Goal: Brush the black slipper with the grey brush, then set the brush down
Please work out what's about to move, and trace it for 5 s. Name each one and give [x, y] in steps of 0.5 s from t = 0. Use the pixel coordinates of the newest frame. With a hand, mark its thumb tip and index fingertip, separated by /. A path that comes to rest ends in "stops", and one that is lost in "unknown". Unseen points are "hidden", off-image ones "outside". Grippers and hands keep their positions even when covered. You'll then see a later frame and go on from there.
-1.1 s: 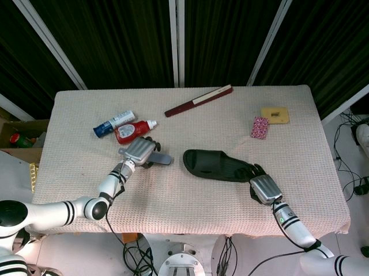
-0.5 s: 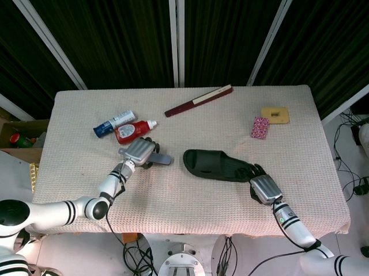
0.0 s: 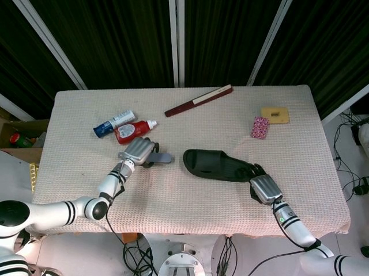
grey brush: [145, 157] [146, 156] [146, 154] [149, 154] [168, 155] [182, 159] [183, 157] [180, 156] [184, 168] [178, 151] [156, 141]
left robot hand: [152, 163]/[156, 152] [154, 162]/[157, 151] [155, 160]/[158, 149] [157, 159]/[160, 148] [175, 161]/[179, 150] [189, 166]/[194, 154] [189, 165]/[194, 152] [187, 163]/[190, 150] [191, 175]/[196, 163] [184, 158]/[189, 145] [165, 147]/[166, 135]

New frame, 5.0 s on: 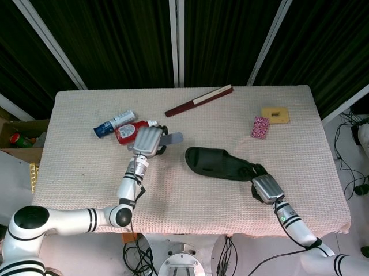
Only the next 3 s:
grey brush: [156, 141] [131, 161] [122, 165] [119, 165] [118, 166] [120, 164] [121, 164]
left robot hand: [165, 147]/[166, 135] [139, 167]/[142, 155] [130, 170]/[133, 158] [128, 170]/[131, 159] [127, 171]/[130, 159] [129, 175]/[133, 154] [121, 178]/[123, 146]
right robot hand: [253, 185]/[240, 171] [251, 184]/[244, 164] [254, 183]/[249, 161] [256, 182]/[253, 159] [256, 181]/[251, 157] [257, 180]/[251, 155] [278, 186]/[276, 161]

